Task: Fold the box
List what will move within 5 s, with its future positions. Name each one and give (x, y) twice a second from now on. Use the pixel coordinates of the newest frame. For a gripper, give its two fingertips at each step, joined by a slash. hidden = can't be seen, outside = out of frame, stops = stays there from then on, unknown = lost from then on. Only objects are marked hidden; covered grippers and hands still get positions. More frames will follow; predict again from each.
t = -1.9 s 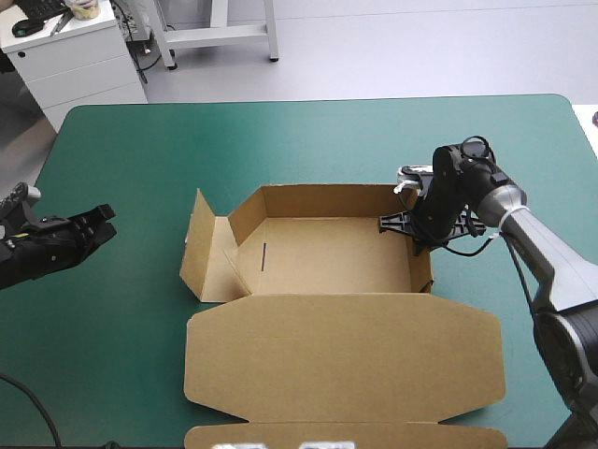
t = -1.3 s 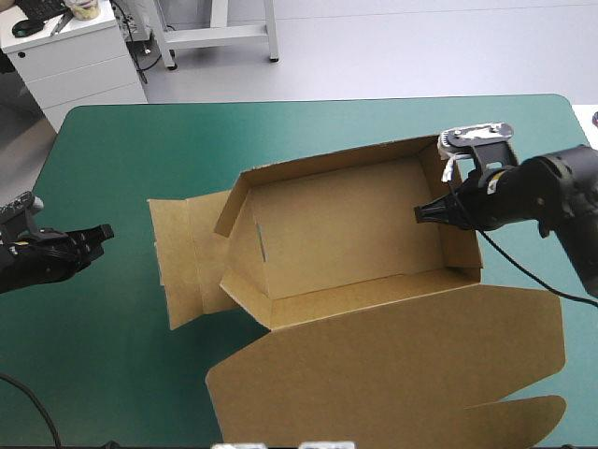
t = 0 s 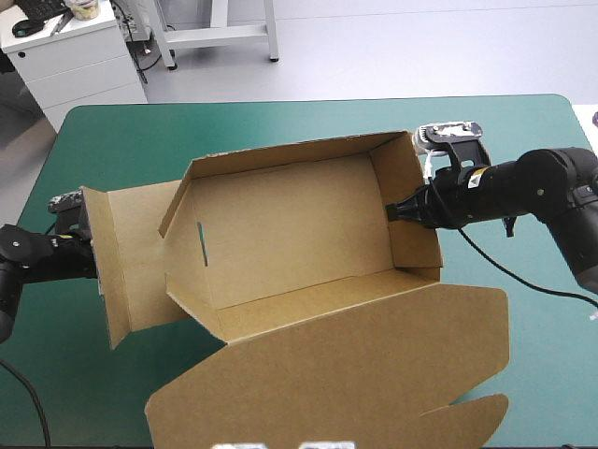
brown cardboard box: (313, 297) (328, 279) (349, 269) (358, 268) (353, 269) (344, 272) (334, 275) (325, 281) (315, 292) (326, 299) (333, 307)
left gripper: (149, 245)/(149, 251) (190, 228)/(190, 234) (215, 208)/(215, 214) (226, 197)/(227, 205) (235, 199)/(236, 206) (234, 203)/(236, 208) (232, 208)/(236, 210) (235, 210)/(239, 212) (239, 209)/(244, 210) (254, 213)/(259, 214) (256, 221)/(261, 222)
right gripper: (404, 211)/(410, 210) (411, 192)/(418, 191) (430, 186)/(436, 185) (436, 185)/(442, 184) (430, 186)/(436, 185) (418, 189)/(424, 189) (405, 193)/(412, 193) (400, 201)/(406, 201) (398, 214)/(405, 214) (404, 219)/(411, 219) (406, 224)/(412, 224)

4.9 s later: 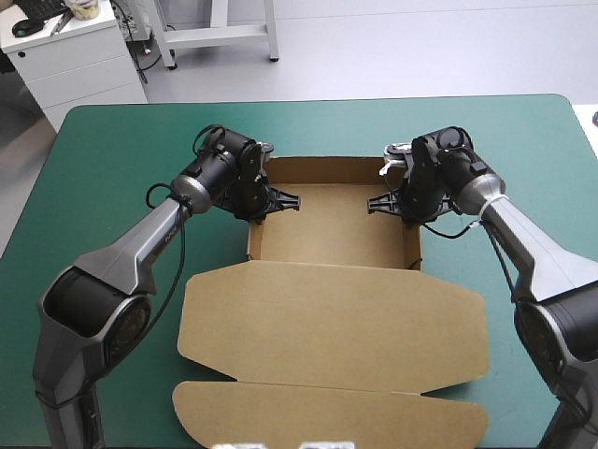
brown cardboard box: (334, 307) (333, 306) (337, 301) (337, 301) (337, 301) (337, 301) (351, 287) (412, 244) (498, 231) (506, 241) (505, 245)
left gripper: (257, 221)/(262, 222) (254, 220)/(259, 221) (265, 223)/(269, 223) (266, 184)/(271, 184) (230, 183)/(240, 188) (139, 271)/(162, 303) (100, 321)/(118, 375) (88, 327)/(106, 385) (85, 326)/(105, 384) stops
right gripper: (406, 224)/(413, 224) (402, 223)/(409, 223) (375, 221)/(382, 220) (375, 196)/(383, 195) (382, 201)/(393, 200) (376, 212)/(393, 211) (393, 207)/(421, 206) (450, 169)/(458, 168) outside outside outside

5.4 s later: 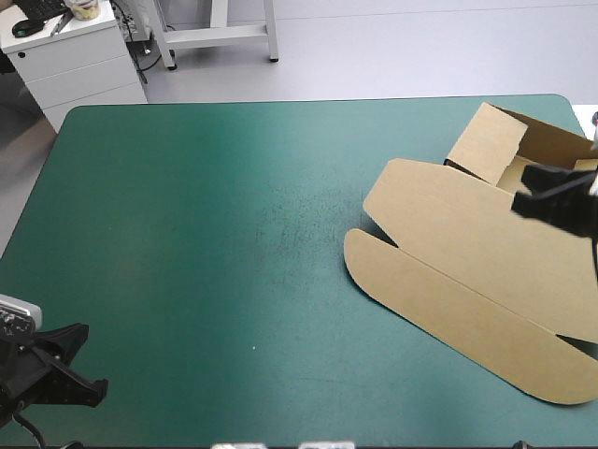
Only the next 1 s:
left gripper: (87, 326)/(107, 384) (89, 325)/(108, 384) (82, 343)/(100, 418)
right gripper: (525, 168)/(514, 205) (501, 291)/(478, 371) (500, 329)/(471, 401)

